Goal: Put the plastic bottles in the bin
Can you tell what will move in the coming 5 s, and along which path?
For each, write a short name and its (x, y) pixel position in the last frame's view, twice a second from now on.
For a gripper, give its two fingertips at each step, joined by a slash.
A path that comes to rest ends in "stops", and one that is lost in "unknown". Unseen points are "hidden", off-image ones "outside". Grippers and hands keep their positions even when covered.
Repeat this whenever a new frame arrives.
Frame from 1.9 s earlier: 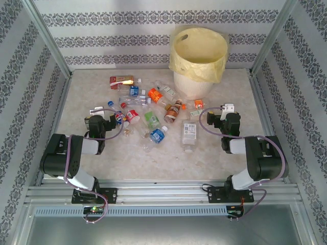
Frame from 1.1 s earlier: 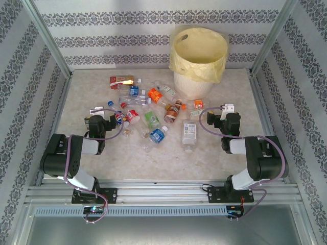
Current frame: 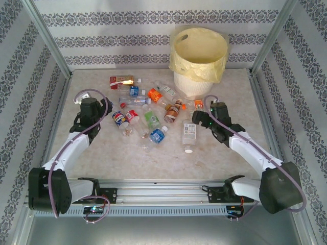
clear square bottle with white label: (190, 136) (190, 136) (190, 136) (189, 135) (183, 119) (179, 66) (186, 31) (186, 37) (186, 41) hidden hidden
robot's left gripper: (89, 110)/(105, 101) (92, 117)/(107, 107) (90, 120)/(105, 109) (90, 121)/(105, 110) (93, 121)/(107, 109) (97, 116)/(110, 104) (97, 117)/(110, 104) (99, 119)/(112, 107) (103, 119)/(116, 108) (108, 122)/(122, 111) (117, 128)/(132, 120)
robot's right gripper: (197, 115)/(213, 119) (182, 129)/(199, 131) (182, 134)/(200, 135) (182, 134)/(200, 136) (181, 125)/(196, 127) (172, 63)/(185, 62) (181, 31)/(196, 31) (183, 40)/(197, 42) (179, 39)/(195, 44) (182, 38)/(198, 43) (190, 57)/(207, 58)

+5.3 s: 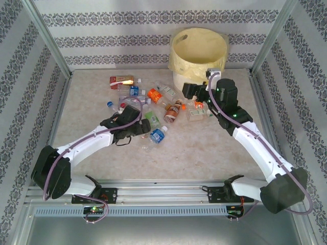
blue-label water bottle with white cap: (155, 138) (155, 138) (158, 135) (166, 121) (163, 98) (172, 86) (174, 85) (179, 83) (190, 62) (199, 46) (199, 52)
robot's left gripper: (129, 131)/(146, 127) (141, 142)/(157, 148) (144, 146)/(154, 150) (159, 130)/(169, 134) (161, 107)/(168, 108) (174, 98)/(177, 100) (177, 98)/(180, 100) (178, 97)/(181, 99) (169, 94)/(177, 95) (136, 102)/(152, 97) (120, 114)/(136, 104)
robot's right gripper: (186, 83)/(203, 83) (192, 89)/(210, 90) (193, 89)/(211, 91) (194, 88)/(212, 91) (182, 84)/(196, 85) (173, 82)/(183, 82) (172, 79)/(179, 80) (174, 79)/(180, 80) (187, 56)/(194, 58) (196, 34)/(208, 35) (195, 43)/(208, 44)

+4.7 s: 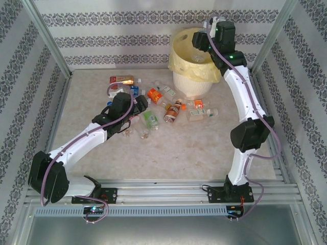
blue-label water bottle with white cap: (202, 43) (197, 57) hidden hidden hidden hidden hidden hidden hidden hidden hidden
clear bottle with pale label and green neck band: (201, 114) (201, 114) (201, 114) (201, 114) (201, 114) (201, 114) (202, 115) (203, 115) (206, 114) (204, 112) (199, 97)
robot's left gripper: (127, 108)/(143, 100) (119, 116)/(134, 106) (119, 117)/(134, 106) (120, 120)/(134, 110) (122, 120)/(136, 110) (122, 120)/(136, 109) (122, 120)/(136, 109) (122, 119)/(136, 108) (121, 119)/(135, 108) (119, 117)/(133, 106) (134, 103)/(146, 97)
robot's right gripper: (197, 36)/(209, 38) (192, 44)/(208, 45) (195, 43)/(214, 45) (204, 65)/(222, 68) (213, 97)/(226, 108) (213, 102)/(220, 115) (211, 107)/(213, 116) (210, 106)/(210, 113) (214, 105)/(216, 111) (211, 100)/(215, 105) (203, 86)/(207, 89)

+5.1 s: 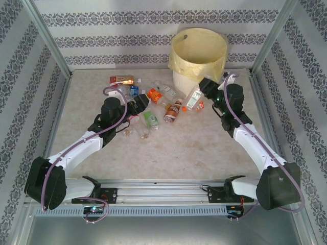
clear bottle with pale label and green neck band: (198, 93) (202, 61) (205, 35) hidden hidden (207, 62) hidden (208, 62) stops
robot's left gripper: (134, 102)/(147, 97) (132, 102)/(145, 96) (128, 103)/(142, 97) (123, 106)/(136, 99) (120, 109)/(133, 101) (117, 115)/(131, 106) (115, 118)/(129, 107) stops
robot's right gripper: (203, 79)/(207, 81) (204, 40)/(210, 42) (210, 18)/(218, 20) (213, 31)/(221, 32) (207, 38)/(223, 37) (208, 39)/(229, 40) (213, 54)/(233, 59) (224, 89)/(237, 101) (213, 102)/(220, 116) (205, 100)/(210, 114) (201, 99)/(204, 110)

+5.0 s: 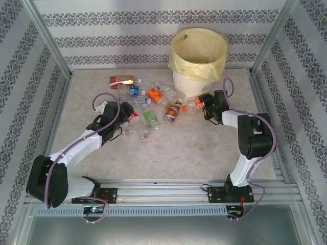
clear bottle with orange cap and label: (197, 105) (195, 104) (196, 105) (201, 105) (207, 99) (208, 75) hidden hidden hidden hidden hidden
robot's left gripper: (116, 120)/(128, 108) (114, 121)/(126, 108) (114, 121)/(126, 109) (119, 117)/(131, 106) (126, 113)/(137, 103) (126, 113)/(138, 103) (124, 112)/(136, 102) (122, 112)/(134, 102) (122, 113)/(134, 103) (122, 114)/(134, 104) (122, 116)/(134, 106)
robot's right gripper: (200, 99)/(204, 110) (198, 97)/(200, 108) (199, 100)/(201, 107) (204, 103)/(206, 109) (211, 95)/(214, 100) (214, 73)/(218, 77) (207, 41)/(213, 45) (205, 43)/(215, 43) (203, 52)/(212, 51) (198, 58)/(215, 56) (200, 55)/(219, 56)

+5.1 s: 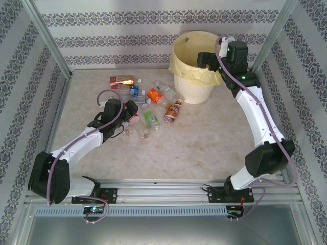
Pepsi bottle with blue cap: (120, 119) (120, 119) (120, 119) (120, 119) (119, 118) (124, 101) (161, 79) (177, 83) (180, 81) (186, 71) (194, 59)
robot's left gripper: (120, 117)/(133, 106) (113, 122)/(127, 111) (113, 131)/(127, 120) (118, 132)/(131, 123) (119, 132)/(129, 127) (125, 117)/(134, 114) (161, 95)/(166, 97) (175, 99)/(179, 102) (177, 99)/(181, 102) (169, 97)/(178, 102) (132, 100)/(147, 96)
robot's right gripper: (202, 55)/(221, 56) (199, 70)/(217, 70) (198, 81)/(215, 82) (197, 81)/(215, 82) (198, 81)/(215, 82) (194, 79)/(210, 80) (180, 73)/(192, 74) (175, 69)/(184, 71) (175, 69)/(180, 71) (180, 62)/(187, 63) (196, 29)/(206, 30)

